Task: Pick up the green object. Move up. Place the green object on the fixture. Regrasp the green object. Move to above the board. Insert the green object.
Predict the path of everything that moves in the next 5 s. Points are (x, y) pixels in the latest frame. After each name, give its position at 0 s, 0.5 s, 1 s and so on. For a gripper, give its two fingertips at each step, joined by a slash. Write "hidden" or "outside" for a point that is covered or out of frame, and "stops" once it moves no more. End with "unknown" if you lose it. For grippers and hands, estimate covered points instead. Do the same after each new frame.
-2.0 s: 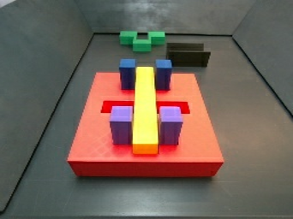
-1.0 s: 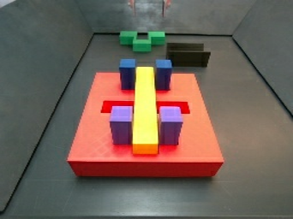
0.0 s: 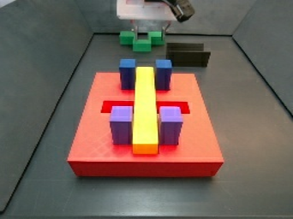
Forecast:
green arch-shaped block: (142, 41) (142, 41) (142, 41) (142, 41) (142, 41) (141, 41) (140, 41) (138, 39) (139, 39) (139, 29) (140, 19)
gripper: (162, 39)/(137, 38) (161, 37)/(137, 37) (159, 40)/(135, 39) (153, 38)/(129, 37) (152, 45)/(129, 44) (152, 48)/(128, 46) (145, 48)/(134, 47) (144, 46)/(133, 46) (144, 46)/(133, 45) (144, 32)/(133, 32) (145, 27)/(134, 27)

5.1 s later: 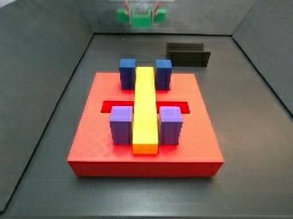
green arch-shaped block: (141, 17) (148, 1) hidden hidden hidden (181, 0) (193, 0) (199, 11) (202, 25) (202, 32) (200, 35)
gripper: (146, 24)/(135, 24) (154, 4)/(142, 4) outside outside outside outside outside outside (219, 17)/(204, 19) (215, 29)/(201, 30) (211, 33)/(196, 34)

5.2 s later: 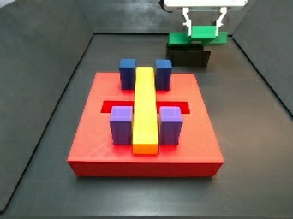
green arch-shaped block: (199, 37) (197, 39) (195, 41) (193, 43) (192, 44) stops
gripper: (209, 35)/(195, 36) (207, 41)/(193, 41) (204, 40)/(190, 41) (201, 43)/(187, 43) (209, 43)/(179, 43) (212, 34)/(181, 34) (214, 29)/(184, 27) (214, 32)/(184, 28) (213, 34)/(184, 29) (214, 37)/(185, 31) (215, 39)/(184, 34)

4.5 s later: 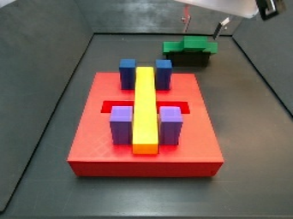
gripper: (214, 37)/(185, 31) (215, 39)/(184, 34) (214, 40)/(181, 36) (210, 33)/(177, 29) (208, 31)/(177, 27) (212, 29)/(181, 23) (222, 32)/(191, 27) (225, 31)/(194, 27) (216, 32)/(185, 28) (214, 43)/(183, 40) (212, 44)/(182, 41)

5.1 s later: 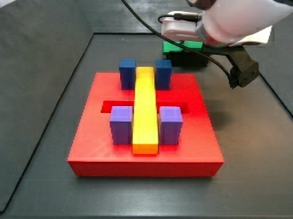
green arch-shaped block: (191, 45) (192, 45) (192, 45) (193, 45) (193, 45) (194, 45) (195, 44) (196, 35) (204, 0) hidden hidden
gripper: (212, 44)/(182, 40) (213, 43)/(183, 40) (213, 44)/(184, 42) (212, 45)/(183, 42) (203, 45)/(190, 44) (202, 45)/(189, 43) (203, 43)/(190, 42) (201, 43)/(188, 42) outside outside outside

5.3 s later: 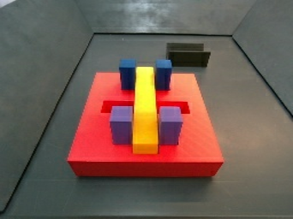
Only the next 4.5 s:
green arch-shaped block: hidden (142, 0) (159, 0) (169, 17) (169, 40) (150, 40) (144, 36) (138, 33) (136, 37) (146, 52)
gripper: outside outside outside outside (185, 22)/(157, 21) (162, 25)/(135, 22) (165, 22)/(138, 21) (146, 5)/(118, 9) (144, 14)/(116, 19) (155, 38)/(129, 42)

